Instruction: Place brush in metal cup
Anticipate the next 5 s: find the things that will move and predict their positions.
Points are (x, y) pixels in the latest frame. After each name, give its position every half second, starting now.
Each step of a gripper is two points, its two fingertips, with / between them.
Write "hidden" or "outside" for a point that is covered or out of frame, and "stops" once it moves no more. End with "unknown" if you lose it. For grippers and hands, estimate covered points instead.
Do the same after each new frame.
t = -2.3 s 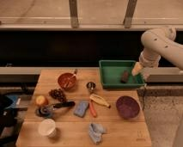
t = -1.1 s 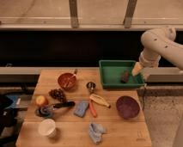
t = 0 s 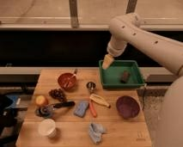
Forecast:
robot's right gripper: (106, 68)/(118, 55) (94, 74)/(102, 58) (93, 75)/(100, 60) (82, 88)/(87, 72) (76, 91)/(80, 75) (74, 93)/(77, 77) (68, 99)/(70, 84) (65, 102)/(66, 85) (61, 105)/(61, 89) (58, 109)/(58, 94) (57, 111)/(57, 96)

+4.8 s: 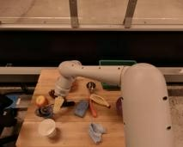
black-handled dish brush: (55, 108) (55, 108) (55, 108) (55, 107) (55, 106) (54, 103) (55, 97) (68, 91) (84, 88) (95, 90) (98, 91)
robot's right gripper: (57, 111)/(57, 96) (57, 111)/(57, 96) (57, 114)/(56, 99) (56, 114)/(56, 102) (56, 110)/(56, 106) (55, 108)/(55, 105) (55, 102)/(55, 98) (66, 94)/(66, 91) (81, 91)/(83, 88) (91, 91)/(93, 89) (95, 92)/(97, 90)

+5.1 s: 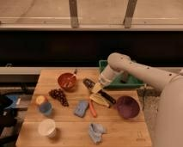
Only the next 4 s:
robot's right gripper: (95, 92)/(97, 90) (94, 90)/(96, 88) (94, 89)/(96, 87) (96, 91)/(98, 89) (94, 94)/(100, 90) (92, 94)/(99, 88) (92, 93)/(100, 87) (93, 88)/(101, 80) (101, 85)/(112, 77)

